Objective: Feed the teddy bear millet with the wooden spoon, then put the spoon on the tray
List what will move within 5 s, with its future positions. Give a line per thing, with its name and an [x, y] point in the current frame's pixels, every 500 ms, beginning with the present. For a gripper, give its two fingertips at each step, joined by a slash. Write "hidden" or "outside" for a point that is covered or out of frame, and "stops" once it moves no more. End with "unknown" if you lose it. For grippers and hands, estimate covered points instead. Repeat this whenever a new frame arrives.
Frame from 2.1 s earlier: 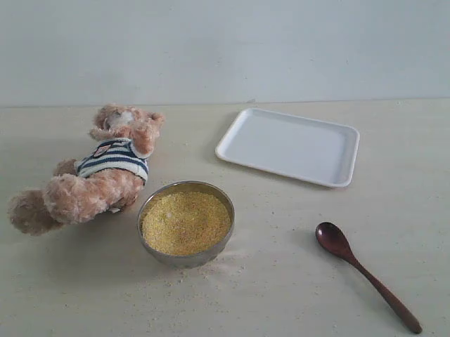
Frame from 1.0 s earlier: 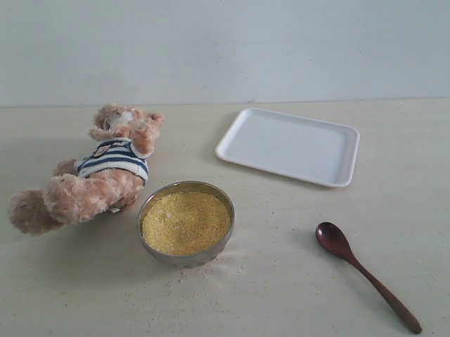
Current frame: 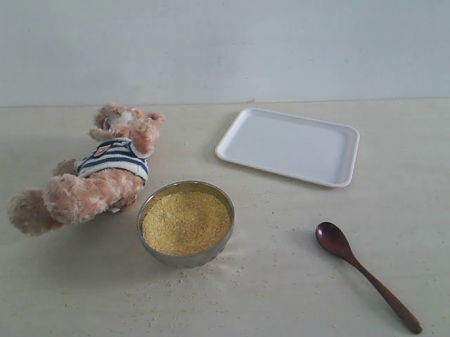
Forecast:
teddy bear in striped shirt: [94, 171] [94, 171] [94, 171] [95, 171] [108, 167] [116, 159] [83, 169] [58, 207] [64, 257] [62, 257] [59, 256]
left gripper: outside [30, 123]/[2, 139] [73, 139]/[43, 163] [93, 153]/[67, 175] [117, 161]/[99, 179] [124, 156]/[111, 173] [78, 164]/[68, 183] [43, 206]/[33, 226] [56, 260]/[42, 280] [51, 261]/[38, 281] [45, 262]/[33, 282]

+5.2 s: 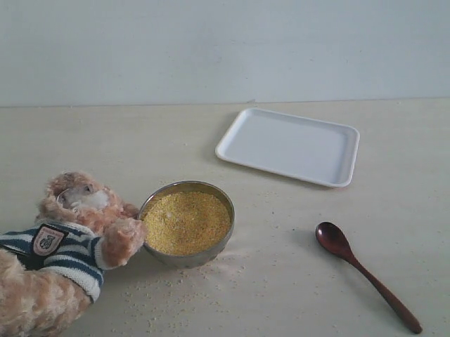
dark wooden spoon: [363, 271] [363, 271] [363, 271] [363, 271] [363, 271] [363, 271] [363, 271] [363, 271] [363, 271] [363, 271] [369, 263]
right gripper: outside outside outside outside [408, 225]/[395, 197] [396, 252]/[387, 226] [390, 280]/[383, 253] [395, 303]/[385, 268] [391, 310]/[390, 277] [386, 322]/[398, 295] [392, 304]/[404, 286]

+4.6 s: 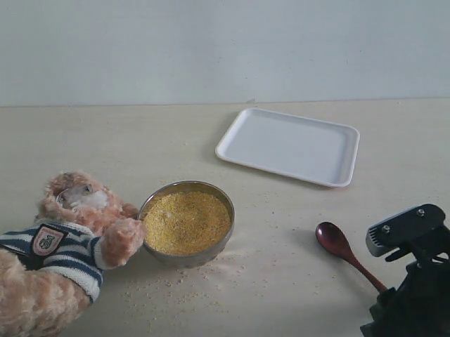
dark wooden spoon: [363, 271] [370, 261] [352, 240] [257, 187] hidden hidden hidden [217, 226] [221, 232] [213, 225] [213, 217]
right gripper: [385, 324]/[399, 299] [394, 299]/[405, 283] [378, 262]/[385, 253] [279, 196]/[282, 185] [242, 206]/[243, 196] [224, 216]/[225, 206] [218, 229]/[219, 218] [237, 234]/[240, 224] [243, 244]/[247, 233] [235, 241]/[239, 230] [237, 235]/[242, 224]

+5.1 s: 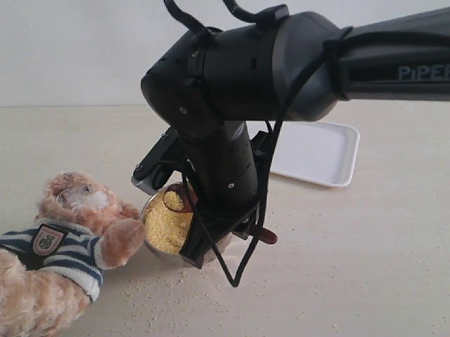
dark wooden spoon: [215, 216] [208, 207] [170, 181] [133, 194] [124, 193] [125, 197] hidden hidden hidden [139, 184] [201, 182]
right gripper: [239, 234]/[244, 223] [236, 228]/[240, 217] [202, 204]/[207, 192] [167, 212]/[172, 201] [155, 206]/[159, 195] [151, 203]/[154, 192] [143, 196]/[145, 184] [138, 188]/[139, 177] [139, 184]/[140, 173] [161, 184]/[163, 173] [227, 191]/[229, 180]

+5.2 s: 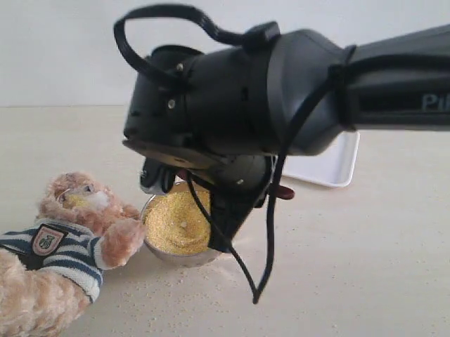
dark wooden spoon: [226, 180] [202, 214] hidden hidden [207, 228] [208, 231] [218, 226] [216, 222] [210, 220] [211, 229] [219, 234]
right gripper: [253, 194]/[256, 183] [234, 209]/[236, 199] [225, 220]/[226, 209] [226, 227]/[228, 217] [226, 234]/[229, 224] [229, 239]/[231, 229] [243, 234]/[246, 223] [241, 236]/[246, 226] [236, 242]/[242, 230] [235, 252]/[243, 240] [244, 258]/[252, 246]

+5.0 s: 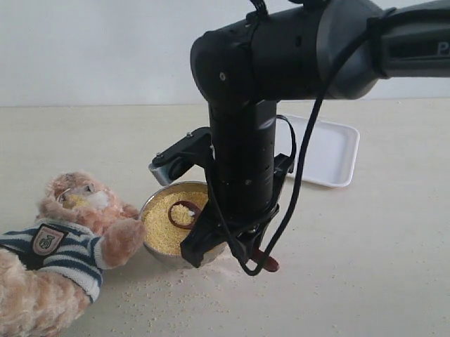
dark wooden spoon: [219, 234] [222, 228] [223, 221] [208, 211] [171, 199] [143, 201] [107, 194] [109, 187] [112, 191] [117, 192] [120, 192]
right gripper: [244, 258]/[252, 246] [248, 251]/[256, 239] [249, 244]/[257, 233] [234, 235]/[242, 223] [200, 224]/[208, 212] [174, 226]/[182, 214] [138, 218]/[146, 207] [141, 206]/[146, 195] [141, 203]/[145, 192] [144, 200]/[147, 189] [146, 199]/[148, 187]

